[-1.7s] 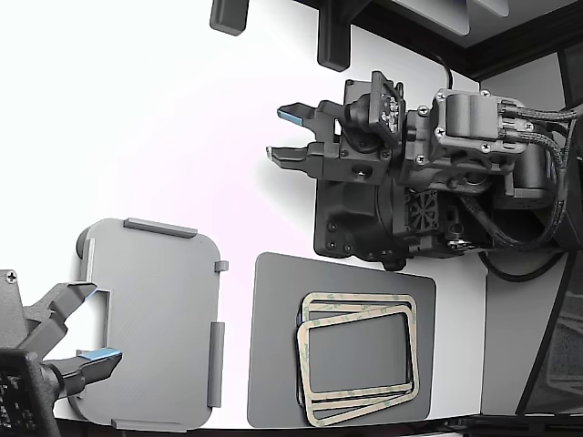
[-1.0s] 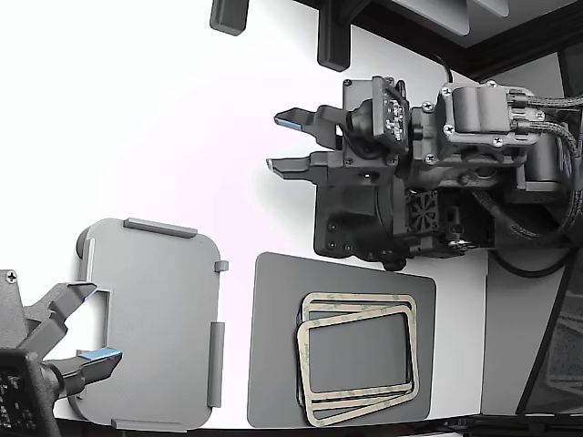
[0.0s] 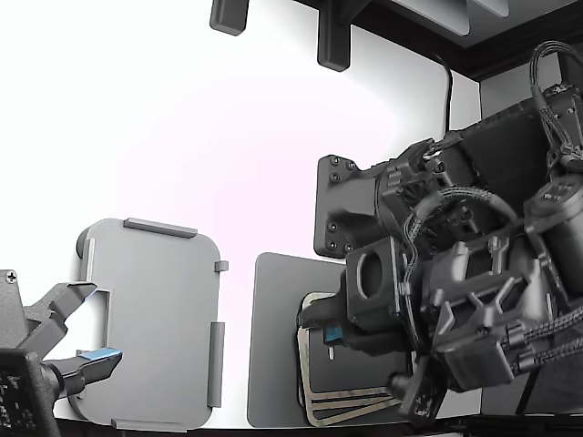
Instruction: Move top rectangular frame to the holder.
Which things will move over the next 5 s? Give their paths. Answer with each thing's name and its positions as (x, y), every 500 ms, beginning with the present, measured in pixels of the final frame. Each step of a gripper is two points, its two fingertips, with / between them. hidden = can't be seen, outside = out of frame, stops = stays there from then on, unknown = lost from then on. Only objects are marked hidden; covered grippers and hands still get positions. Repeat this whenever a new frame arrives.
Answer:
beige rectangular frame: (359, 363) (359, 363) (359, 363) (359, 363) (359, 363) (359, 363) (359, 363) (362, 364) (365, 364) (368, 364) (323, 400)
right gripper: (326, 342)/(300, 320) (326, 359)/(301, 344) (326, 376)/(302, 368) (326, 393)/(303, 391) (320, 391)/(303, 389) (314, 388)/(303, 387) (308, 386)/(302, 385) (309, 385)/(304, 384) (311, 384)/(305, 383) (312, 382)/(307, 381) (285, 347)/(281, 340)

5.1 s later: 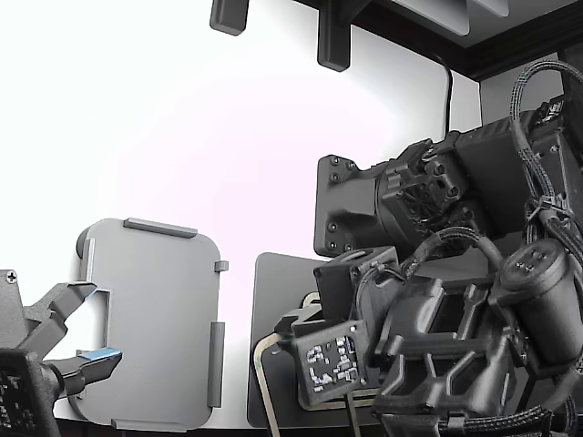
beige rectangular frame: (313, 407) (250, 379) (203, 352) (164, 331) (159, 333) (158, 332) stops
right gripper: (280, 341)/(275, 332) (236, 294)/(231, 300) (187, 259)/(184, 265) (147, 232)/(144, 237) (140, 234)/(138, 240) stops

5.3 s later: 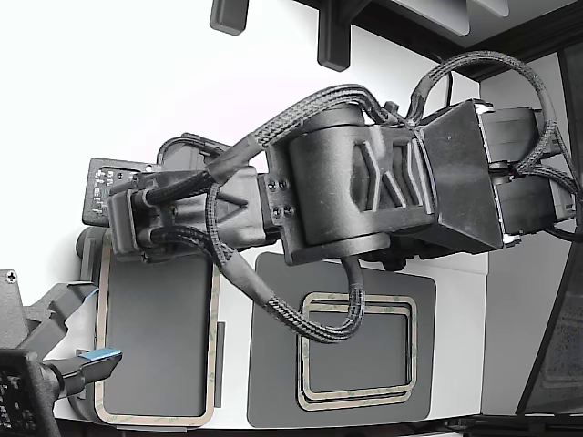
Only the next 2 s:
right gripper: (138, 234)/(136, 239) (138, 235)/(136, 240) (136, 229)/(139, 254) (146, 155)/(141, 182) (234, 58)/(218, 97)

